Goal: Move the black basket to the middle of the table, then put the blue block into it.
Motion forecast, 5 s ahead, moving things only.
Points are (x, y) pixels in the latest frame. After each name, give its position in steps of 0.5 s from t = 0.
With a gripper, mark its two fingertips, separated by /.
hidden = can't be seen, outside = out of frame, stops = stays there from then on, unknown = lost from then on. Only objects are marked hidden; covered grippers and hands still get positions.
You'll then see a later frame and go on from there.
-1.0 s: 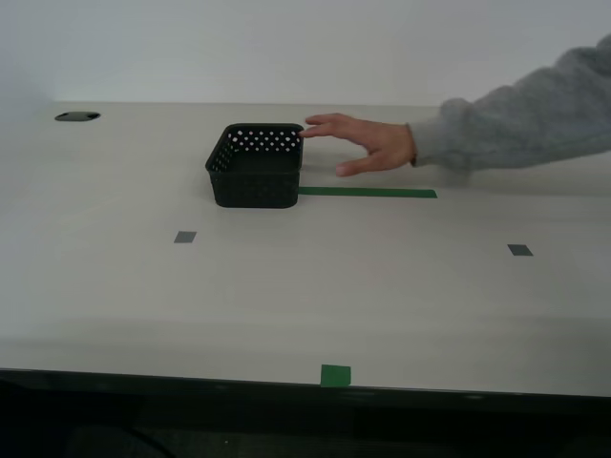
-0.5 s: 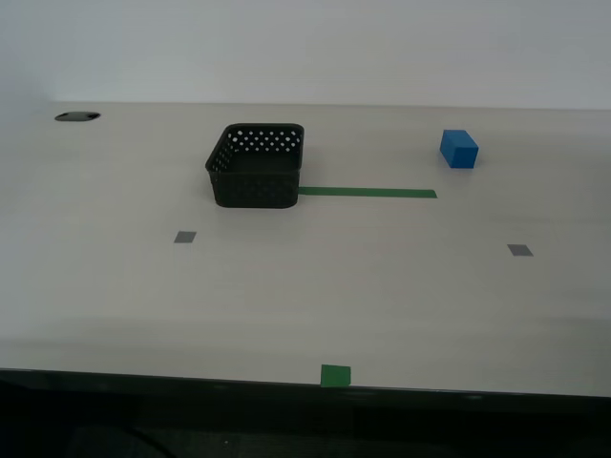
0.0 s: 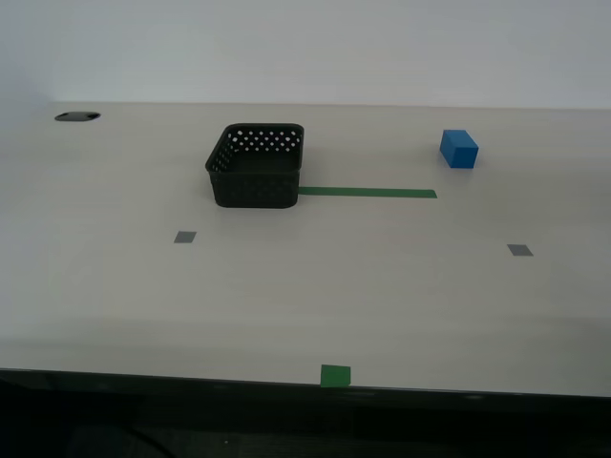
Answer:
black perforated basket: (256, 166) (256, 166) (256, 166) (256, 166) (256, 166) (259, 166) (268, 169) (304, 182) (331, 172) (352, 164) (355, 177)
left gripper: outside outside outside (214, 104)/(219, 103) (203, 135)/(225, 132) (211, 147)/(225, 144) (225, 157)/(233, 156) (269, 162)/(276, 163) (296, 152)/(303, 153) (314, 133)/(323, 134) (297, 89)/(317, 90)

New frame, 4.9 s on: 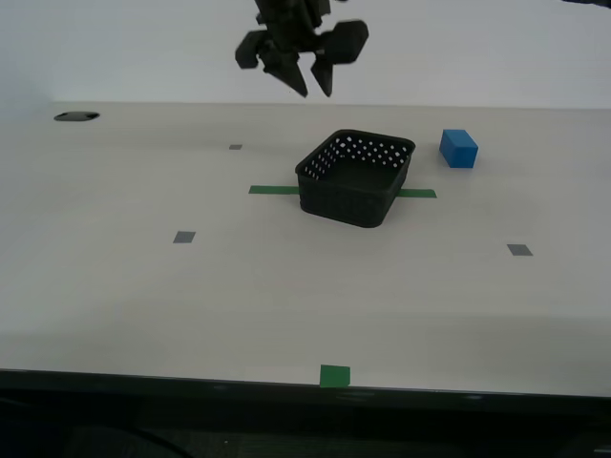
blue block: (459, 149) (459, 149) (459, 149) (459, 149) (459, 149) (463, 142) (422, 113) (378, 99) (358, 135) (356, 172) (356, 172)
left gripper: (305, 96)/(328, 96) (259, 59)/(268, 60) (246, 60)/(253, 60) (233, 60)/(238, 60) (220, 61)/(223, 60) (219, 62)/(223, 61) (212, 59)/(216, 58) (203, 57)/(207, 56) (195, 57)/(199, 56) stops
right gripper: outside (502, 42)/(532, 47) (483, 77)/(514, 80) (463, 111)/(496, 114) (444, 146)/(478, 147) (450, 150)/(480, 148) (409, 124)/(441, 122) (367, 112)/(400, 108) (346, 120)/(384, 117) (344, 122)/(384, 121) (357, 121)/(372, 121)

